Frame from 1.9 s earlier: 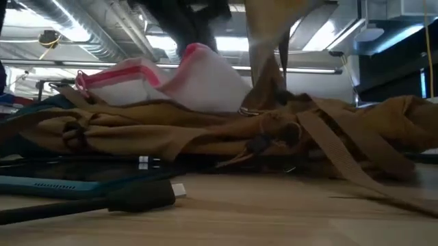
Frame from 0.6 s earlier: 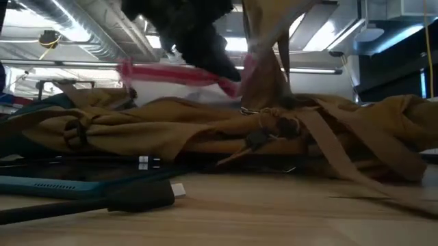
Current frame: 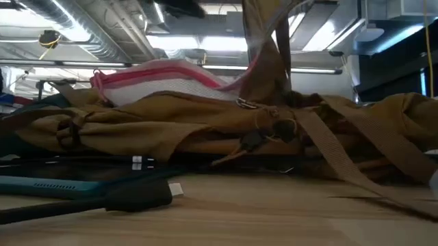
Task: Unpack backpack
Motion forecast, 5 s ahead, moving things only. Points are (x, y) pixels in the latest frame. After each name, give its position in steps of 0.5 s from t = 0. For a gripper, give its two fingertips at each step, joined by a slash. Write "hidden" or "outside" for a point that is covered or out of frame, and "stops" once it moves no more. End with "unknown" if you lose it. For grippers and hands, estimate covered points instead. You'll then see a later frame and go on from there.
brown canvas backpack: (231, 127) (231, 127) (236, 126) (242, 124) (246, 123) (246, 123) (247, 121) (248, 119) stops
white mesh pouch with pink zipper: (171, 86) (170, 86) (174, 88) (178, 86) (181, 82) (181, 81) (181, 81) (181, 81) (182, 81) (183, 81) (186, 82)
teal tablet: (81, 176) (81, 176) (77, 177) (72, 180) (66, 184) stops
left gripper: (174, 15)/(203, 16) (122, 79)/(140, 74) (133, 91)/(150, 87) (148, 70)/(162, 68) (160, 33)/(172, 33) (120, 22)/(131, 18) (66, 46)/(77, 41) (11, 79)/(24, 72) (6, 101)/(23, 95) (15, 122)/(35, 115) (24, 128)/(43, 121)

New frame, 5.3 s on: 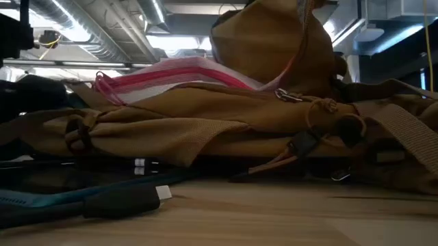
left gripper: (24, 130)/(41, 124) (24, 130)/(38, 126) (11, 113)/(24, 109) (24, 74)/(38, 70) (103, 52)/(124, 45) (157, 64)/(177, 59) (157, 40)/(176, 42) (67, 43)/(85, 43) (45, 105)/(59, 88) (52, 111)/(62, 97) (46, 136)/(59, 115)
right gripper: outside outside outside outside outside outside (248, 7)/(264, 1) (242, 8)/(260, 2) (253, 3)/(268, 1) (257, 1)/(270, 0) (258, 21)/(279, 30)

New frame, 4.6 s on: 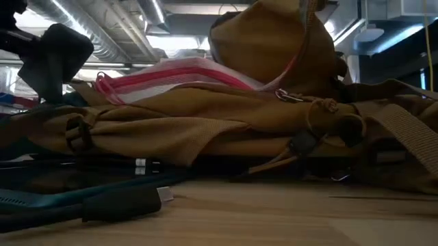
teal tablet: (65, 184) (65, 184) (79, 185) stops
left gripper: (53, 109)/(63, 97) (45, 142)/(58, 120) (47, 172)/(58, 147) (48, 171)/(58, 147) (56, 169)/(63, 146) (57, 166)/(64, 147) (52, 166)/(60, 155) (42, 175)/(54, 169) outside outside outside
right gripper: (257, 1)/(270, 0) (259, 26)/(281, 38) (252, 7)/(291, 10) (183, 103)/(183, 145) (202, 112)/(194, 171) (202, 108)/(203, 164) (203, 108)/(214, 155) (205, 109)/(213, 155) (206, 110)/(213, 156) stops

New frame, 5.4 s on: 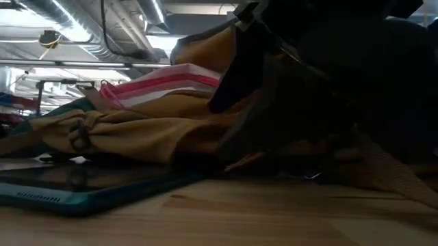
black USB-C cable: (113, 42) (131, 44) (141, 40) (143, 37) (142, 37) (146, 38) (152, 41) (157, 43) (155, 43) stops
left gripper: outside outside outside outside outside outside outside (198, 2)/(202, 0) (197, 5)/(201, 0) (195, 9)/(200, 3) (194, 13)/(199, 6)
right gripper: (210, 111)/(218, 154) (210, 111)/(218, 154) (213, 70)/(208, 108) (225, 27)/(244, 40) (237, 37)/(266, 31) outside outside outside outside outside (277, 8)/(298, 12)

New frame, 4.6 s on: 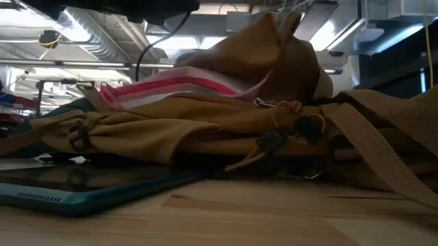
brown canvas backpack: (243, 122) (243, 122) (243, 124) (243, 121) (243, 119) (242, 114) (242, 113) (243, 114) stops
black USB-C cable: (153, 44) (152, 45) (151, 47) (148, 45) (146, 43) (142, 41) (169, 62) (195, 68) hidden hidden hidden
left gripper: (195, 10)/(200, 4) (194, 14)/(198, 7) (193, 18)/(197, 12) (191, 14)/(195, 8) (188, 10)/(193, 5) (185, 5)/(190, 1) (227, 72)/(235, 70) (208, 71)/(219, 70) (155, 65)/(167, 63) (101, 59)/(115, 57) (59, 55)/(75, 52)
right gripper: outside (277, 8)/(298, 12) (259, 33)/(287, 40) (252, 26)/(276, 34) (246, 20)/(264, 29) (240, 3)/(255, 10) (246, 0)/(260, 0) (246, 0)/(260, 0) (247, 2)/(260, 3) (247, 3)/(259, 5) (248, 4)/(259, 6)

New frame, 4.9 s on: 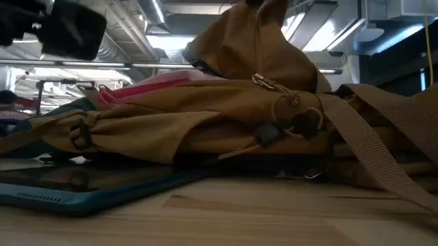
teal tablet: (82, 184) (82, 184) (82, 184) (82, 184) (82, 184) (82, 184) (83, 184) (86, 182) (86, 167) (86, 148) (88, 131)
left gripper: (58, 55)/(74, 51) (61, 58)/(77, 54) (64, 62)/(81, 58) (57, 74)/(70, 68) (27, 113)/(41, 95) (3, 136)/(17, 117) (26, 152)/(5, 144) (53, 149)/(1, 172) (72, 134)/(15, 175) (89, 119)/(33, 172) (99, 103)/(58, 157)
right gripper: (248, 4)/(259, 7) (247, 2)/(259, 4) (247, 1)/(259, 1) (246, 0)/(260, 0) (218, 12)/(223, 30) (198, 56)/(199, 97) (203, 115)/(213, 168) (203, 130)/(216, 184) (186, 123)/(198, 172) (165, 113)/(176, 156) (151, 109)/(162, 147)

